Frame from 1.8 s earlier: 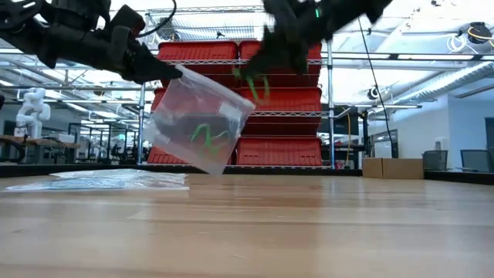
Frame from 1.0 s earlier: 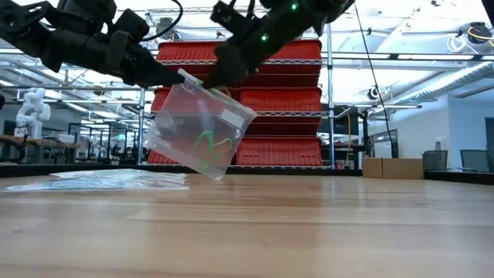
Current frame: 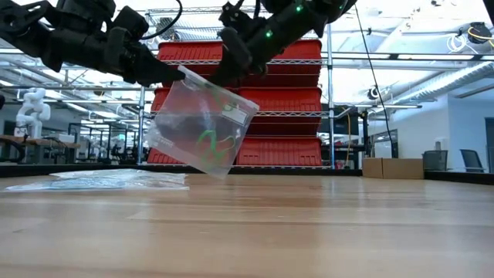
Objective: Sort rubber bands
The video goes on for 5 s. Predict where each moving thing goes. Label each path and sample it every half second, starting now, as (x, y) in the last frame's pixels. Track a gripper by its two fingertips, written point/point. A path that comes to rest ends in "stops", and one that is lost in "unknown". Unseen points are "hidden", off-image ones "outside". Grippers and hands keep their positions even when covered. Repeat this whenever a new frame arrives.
clear zip bag with green rubber bands: (203, 123) (203, 123) (209, 131) (225, 141) (244, 182) (228, 178) (226, 178) (231, 177) (238, 177) (238, 177) (238, 169)
green rubber band: (217, 98) (214, 130) (219, 148) (238, 164) (249, 181) (236, 179) (230, 179) (230, 179) (230, 178) (230, 178) (228, 171)
robot's left gripper: (185, 78)/(185, 78) (185, 78)/(185, 78) (188, 82)/(188, 82) (211, 92)/(205, 88) (215, 82)/(205, 72) (213, 91)/(204, 83) (196, 138)/(194, 138) (198, 141)/(197, 140) (197, 141)/(196, 140) (199, 129)/(193, 122) (203, 120)/(197, 112)
robot's right gripper: (207, 83)/(210, 84) (216, 45)/(222, 51) (296, 108)/(297, 108) (308, 142)/(308, 142) (306, 169)/(306, 169) (289, 183)/(289, 183) (279, 150)/(279, 150) (282, 184)/(282, 184) (317, 142)/(317, 142) (272, 158)/(278, 161) (258, 168)/(267, 173)

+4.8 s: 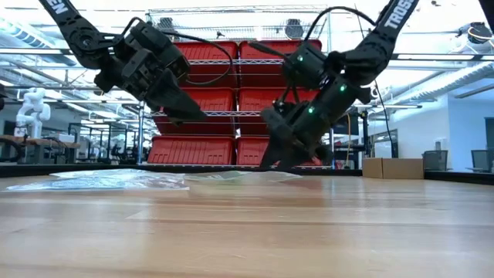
clear zip bag with green rubber bands: (238, 177) (239, 158) (240, 140) (240, 132) (243, 133) (239, 134) (241, 133) (239, 134) (239, 134) (229, 138) (228, 140)
green rubber band: (230, 178) (226, 160) (222, 141) (220, 134) (223, 135) (218, 136) (223, 137) (221, 137) (221, 139) (208, 139) (208, 139)
robot's left gripper: (205, 117)/(198, 108) (200, 117)/(195, 107) (210, 103)/(205, 93) (223, 92)/(219, 81) (226, 88)/(224, 84) (224, 87)/(224, 87) stops
robot's right gripper: (261, 166)/(274, 172) (258, 162)/(258, 162) (252, 92)/(252, 92) (253, 89)/(253, 89) (254, 90)/(254, 90) (242, 66)/(244, 69) (235, 68)/(239, 74) (230, 75)/(232, 79) (230, 83)/(230, 84) (240, 99)/(240, 99) (266, 127)/(266, 127)

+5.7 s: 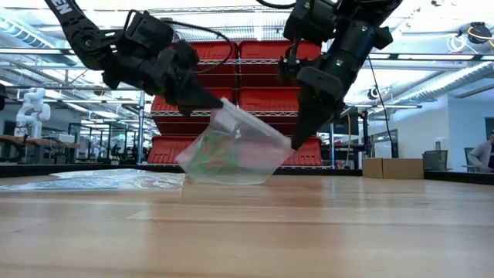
clear zip bag with green rubber bands: (233, 147) (232, 163) (232, 179) (275, 179) (314, 179) (314, 179) (413, 185) (428, 184) (432, 183) (445, 183) (455, 185)
green rubber band: (215, 153) (211, 166) (207, 179) (252, 179) (297, 179) (297, 179) (381, 185) (401, 185) (415, 184) (437, 185) (451, 186)
robot's left gripper: (222, 103)/(222, 103) (227, 118)/(227, 113) (224, 116)/(226, 111) (221, 121)/(222, 119) (221, 122)/(222, 119) (212, 133)/(214, 130) (212, 133)/(214, 129) (213, 131)/(214, 128) (210, 132)/(212, 129) (211, 130)/(213, 127) (214, 127)/(215, 124)
robot's right gripper: (295, 147)/(295, 148) (284, 142)/(289, 144) (246, 162)/(246, 162) (335, 181)/(335, 181) (351, 124)/(351, 124) (333, 172)/(333, 172) (413, 184)/(413, 184) (412, 136)/(412, 136) (414, 189)/(414, 189) outside (490, 173)/(490, 173)

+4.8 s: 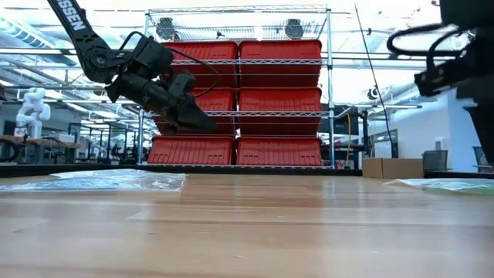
clear zip bag with blue rubber bands: (96, 183) (96, 183) (96, 183) (96, 183) (95, 183) (110, 178) (153, 164) (195, 146) (221, 106) (231, 85) (223, 79)
robot's left gripper: (213, 128)/(214, 125) (215, 127)/(216, 124) (209, 110)/(209, 107) (192, 97)/(191, 94) (184, 93)/(182, 91) (177, 84)/(176, 81) (179, 86)/(179, 84) (183, 68)/(183, 66) (178, 59)/(177, 57) (182, 69)/(179, 59) (183, 65)/(180, 57)
robot's right gripper: outside (467, 181)/(467, 181) (411, 155)/(411, 155) (271, 146)/(272, 146) (174, 150)/(182, 151) (153, 176)/(160, 176) (158, 170)/(159, 170) (225, 101)/(225, 101) (255, 45)/(255, 45) (251, 36)/(251, 36) (247, 32)/(247, 32)

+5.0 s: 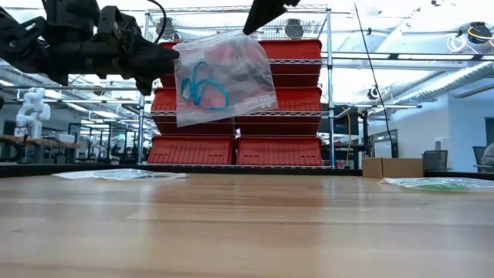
clear zip bag with blue rubber bands: (224, 79) (217, 80) (215, 96) (214, 106) (210, 112) (204, 118) (208, 130) (212, 132) stops
robot's left gripper: (183, 66)/(180, 56) (182, 54)/(182, 54) (181, 71)/(181, 71) (181, 71)/(181, 71) (182, 72)/(182, 72) (182, 73)/(182, 73) (182, 73)/(182, 73) (183, 78)/(183, 77) (200, 91)/(199, 84) (199, 86)/(199, 86) (199, 82)/(199, 81)
robot's right gripper: (247, 32)/(247, 32) (245, 35)/(245, 35) (215, 32)/(219, 36) (189, 50)/(193, 56) (180, 51)/(185, 57) (181, 62)/(181, 63) (193, 78)/(193, 78) (200, 86)/(200, 86) (198, 84)/(198, 84) (200, 86)/(200, 86) (212, 92)/(212, 92)

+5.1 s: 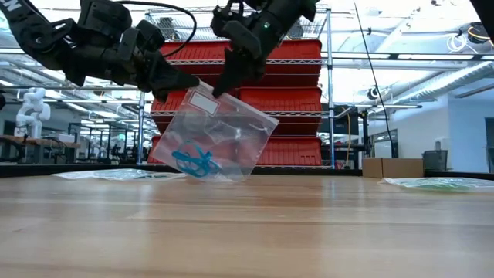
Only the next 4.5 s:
clear zip bag with blue rubber bands: (215, 134) (212, 134) (215, 134) (202, 137) (218, 151) (233, 165) (249, 178) (256, 180) (264, 182) (270, 184)
robot's left gripper: (199, 82)/(199, 82) (199, 82)/(199, 82) (199, 83)/(199, 83) (200, 87)/(200, 84) (197, 90)/(201, 85) (190, 86)/(194, 82) (186, 92)/(191, 88) (185, 95)/(189, 91) stops
robot's right gripper: (216, 95)/(216, 95) (255, 119)/(255, 119) (271, 124)/(271, 124) (266, 105)/(267, 103) (238, 125)/(241, 125) (228, 172)/(228, 172) (285, 170)/(285, 170) (278, 160)/(278, 160) (293, 190)/(293, 190) (316, 179)/(316, 179)

